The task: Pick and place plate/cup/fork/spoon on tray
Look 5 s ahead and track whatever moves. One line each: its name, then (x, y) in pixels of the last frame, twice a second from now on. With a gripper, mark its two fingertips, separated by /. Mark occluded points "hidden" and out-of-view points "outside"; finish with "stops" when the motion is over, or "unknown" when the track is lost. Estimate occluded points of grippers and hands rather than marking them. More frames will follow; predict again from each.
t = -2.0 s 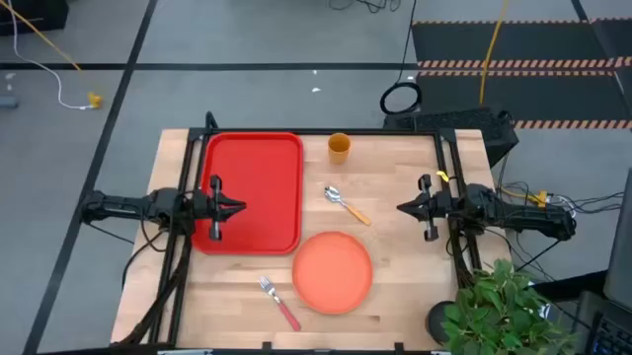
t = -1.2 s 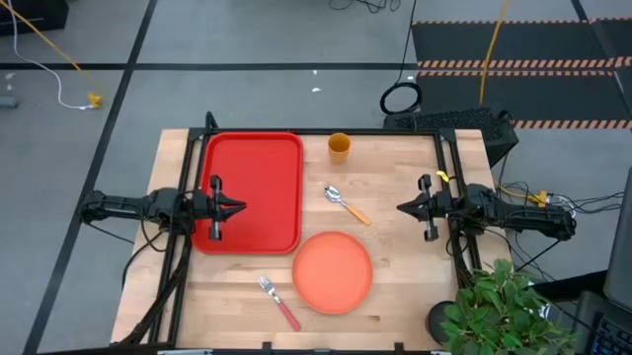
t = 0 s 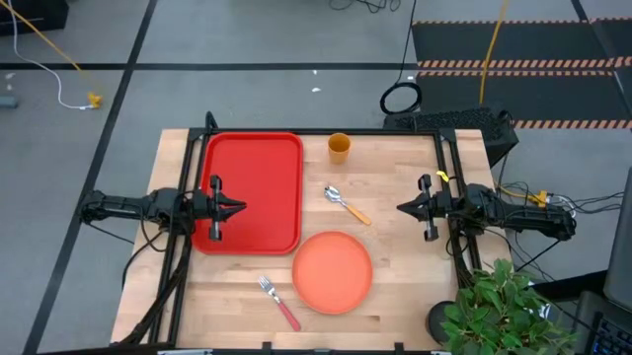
robot's left gripper: (246, 205)/(246, 207) (246, 205)/(246, 207) (246, 205)/(246, 207) (246, 204)/(246, 207) (246, 202)/(246, 205) (245, 200)/(246, 203) (243, 187)/(243, 190) (272, 201)/(272, 204) (289, 209)/(289, 212) stops
robot's right gripper: (396, 209)/(396, 209) (397, 209)/(397, 209) (400, 196)/(400, 196) (407, 178)/(407, 178) (377, 169)/(377, 169) (353, 165)/(353, 165) (347, 173)/(347, 173) (343, 188)/(343, 188) (344, 159)/(344, 159) (348, 147)/(349, 146) (339, 154)/(340, 147)

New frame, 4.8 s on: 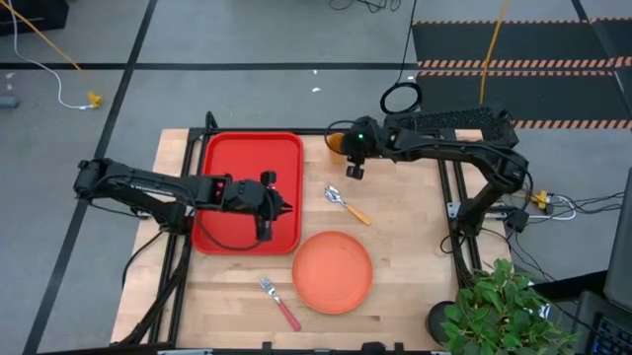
orange cup: (338, 148) (340, 147) (335, 145) (316, 132) (301, 123) (295, 131) (291, 138) (291, 141) stops
robot's left gripper: (291, 207)/(291, 210) (291, 208)/(291, 211) (293, 207)/(293, 210) (286, 210)/(286, 213) (279, 219)/(279, 222) (277, 230)/(276, 233) stops
robot's right gripper: (342, 152)/(344, 146) (338, 155)/(340, 149) (336, 154)/(336, 154) (310, 141)/(310, 141) (295, 134)/(295, 134) (290, 137)/(290, 137) (292, 146)/(292, 146) stops

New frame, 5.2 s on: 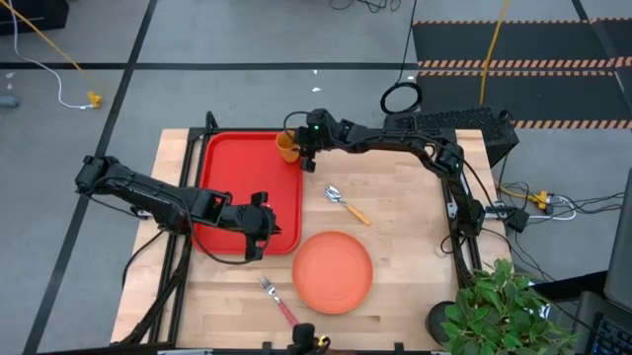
robot's left gripper: (280, 230)/(280, 232) (280, 230)/(280, 232) (280, 230)/(280, 232) (282, 230)/(282, 232) (282, 230)/(282, 232) (288, 229)/(287, 232) (297, 264)/(295, 269) (299, 283)/(291, 293) (298, 287)/(294, 290) (302, 291)/(302, 291) (304, 278)/(304, 279)
robot's right gripper: (291, 149)/(293, 143) (288, 155)/(289, 147) (284, 176)/(283, 171) (286, 162)/(286, 159) (286, 157)/(287, 154) (303, 161)/(303, 157) (336, 175)/(336, 171) (356, 176)/(356, 172) stops

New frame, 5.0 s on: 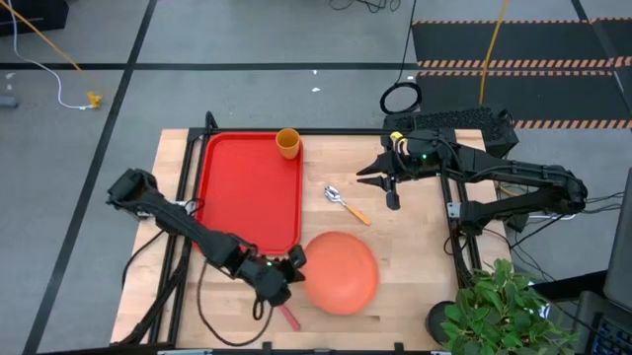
round coral plate: (339, 272) (333, 273) (334, 273) (337, 271) (334, 254) (306, 216) (272, 189) (254, 183) (253, 184) (255, 182) (256, 179)
robot's left gripper: (304, 278)/(304, 279) (298, 284)/(297, 285) (300, 289)/(292, 295) (298, 286)/(297, 287) (306, 276)/(305, 276) (279, 244)/(279, 245) (254, 220)/(254, 221) (246, 219)/(246, 220) (248, 217)/(248, 217) (252, 215)/(252, 215) (254, 208)/(254, 209)

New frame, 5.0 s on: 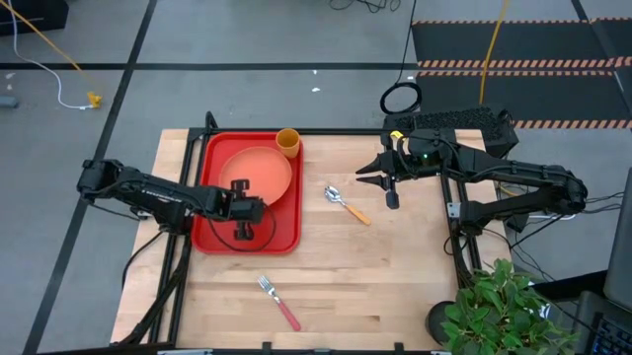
robot's left gripper: (254, 208)/(254, 209) (257, 207)/(258, 211) (266, 220)/(267, 227) (273, 256)/(271, 264) (271, 281)/(268, 289) (277, 300)/(274, 308) (275, 298)/(270, 307) (280, 295)/(274, 307) (281, 295)/(275, 304) (278, 298)/(275, 302) (284, 295)/(283, 295)
robot's right gripper: (357, 178)/(357, 173) (357, 178)/(357, 173) (357, 178)/(357, 173) (354, 178)/(354, 173) (351, 180)/(350, 176) (348, 184)/(348, 179) (344, 186)/(344, 182) (343, 192)/(343, 187) stops

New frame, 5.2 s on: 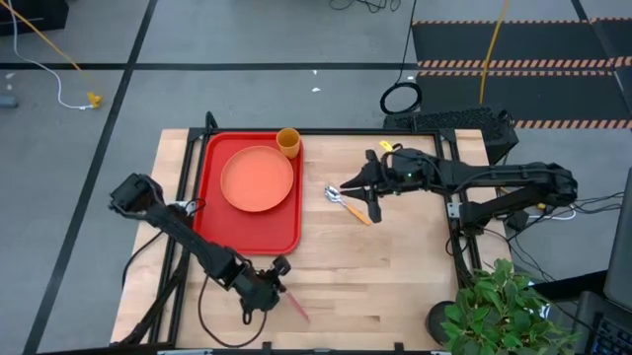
fork with pink handle: (289, 295) (291, 282) (290, 278) (289, 272) (288, 262) (295, 255) (297, 247) (299, 219) (304, 195) stops
robot's left gripper: (284, 289)/(284, 290) (286, 275)/(286, 275) (282, 281)/(282, 281) (287, 265)/(287, 265) (287, 256)/(287, 256) (294, 250)/(294, 250) (298, 242)/(297, 243) (287, 211)/(285, 225) (286, 192)/(289, 212) (298, 190)/(300, 205) (296, 197)/(296, 200)
robot's right gripper: (341, 192)/(341, 188) (325, 208)/(324, 204) (301, 238)/(298, 228) (293, 238)/(292, 225) (294, 243)/(294, 235) (293, 234)/(293, 230) (293, 229)/(293, 229) (297, 201)/(297, 201) (309, 192)/(309, 192) (314, 191)/(314, 191) (315, 192)/(315, 192)

